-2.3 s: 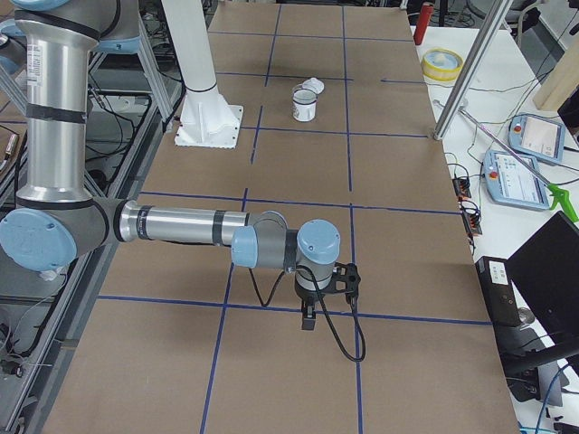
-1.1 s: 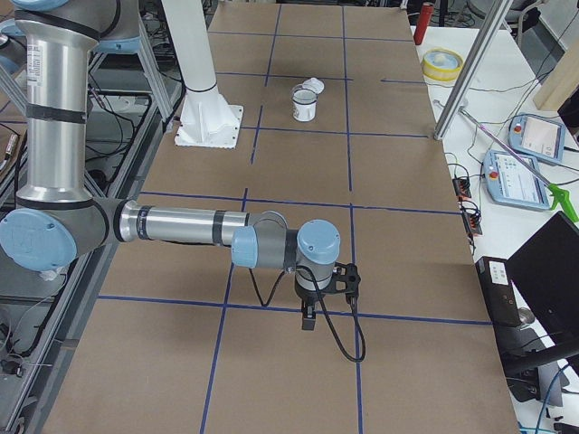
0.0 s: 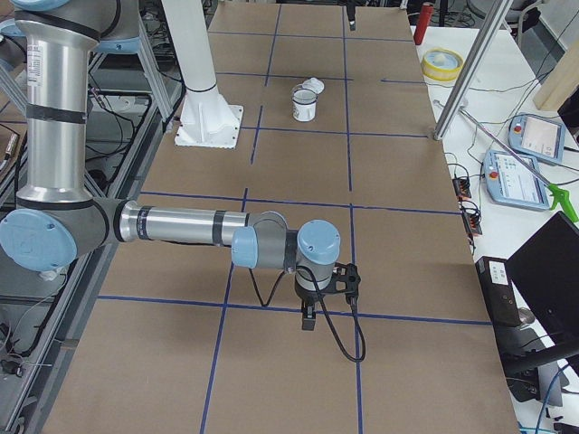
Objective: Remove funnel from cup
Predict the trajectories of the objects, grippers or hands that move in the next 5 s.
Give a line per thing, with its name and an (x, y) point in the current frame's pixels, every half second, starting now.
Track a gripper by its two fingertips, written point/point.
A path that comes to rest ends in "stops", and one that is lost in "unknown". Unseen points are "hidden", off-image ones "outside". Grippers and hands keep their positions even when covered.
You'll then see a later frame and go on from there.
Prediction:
clear funnel: (304, 93) (304, 93) (304, 93) (304, 93) (304, 93) (305, 89) (307, 81) (310, 72) (319, 68) (343, 73) (367, 78)
robot's left gripper: (336, 50)/(338, 57) (310, 82)/(315, 93) (304, 94)/(308, 106) (304, 97)/(308, 109) (304, 100)/(307, 110) (306, 106)/(306, 106) (303, 99)/(303, 99) (304, 76)/(304, 76) (331, 67)/(331, 67) (366, 57)/(366, 56) (391, 67)/(391, 66)

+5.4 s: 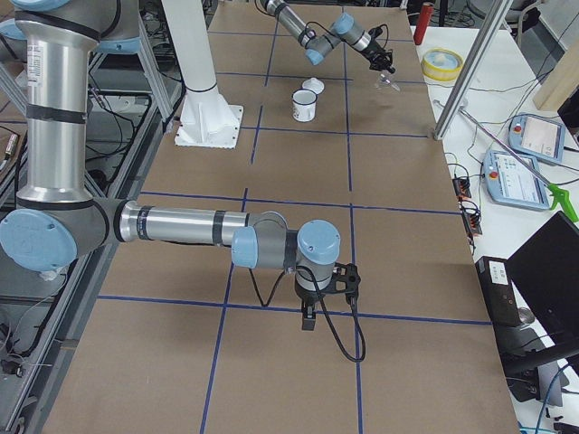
robot's left gripper: (390, 77)/(390, 76) (386, 83)/(387, 83) (382, 82)/(390, 78) (367, 75)/(377, 74) (345, 61)/(348, 69) (331, 55)/(332, 64) (321, 63)/(321, 73) (317, 77)/(316, 87) (313, 80)/(312, 90) stops

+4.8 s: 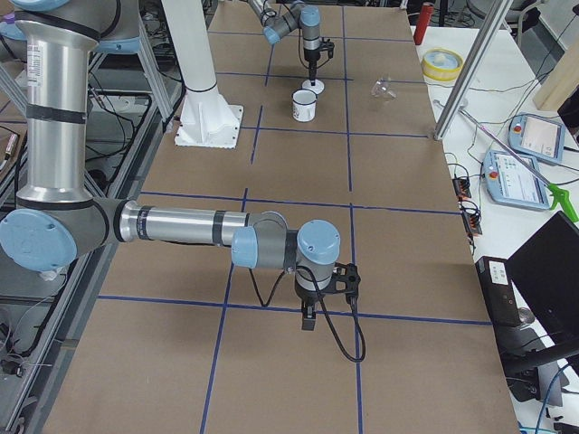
white lid with knob: (313, 86) (313, 85) (313, 85) (313, 84) (310, 76) (307, 79) (304, 86) (302, 92) stops
robot's left gripper: (311, 79)/(310, 89) (311, 79)/(310, 89) (311, 83)/(311, 88) (311, 81)/(311, 85) (309, 72)/(308, 76) (305, 71)/(307, 75) (301, 84)/(303, 88) (300, 89)/(302, 93) stops

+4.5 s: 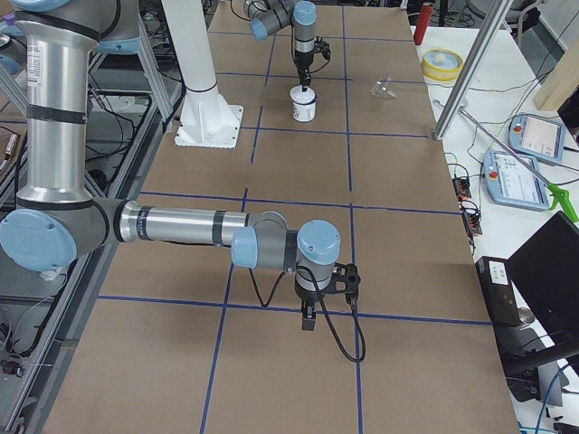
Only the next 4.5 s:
robot's left gripper: (300, 90)/(302, 94) (300, 90)/(302, 95) (301, 90)/(303, 95) (303, 89)/(305, 94) (303, 80)/(308, 92) (320, 51)/(320, 61) (337, 10)/(334, 19) outside outside outside

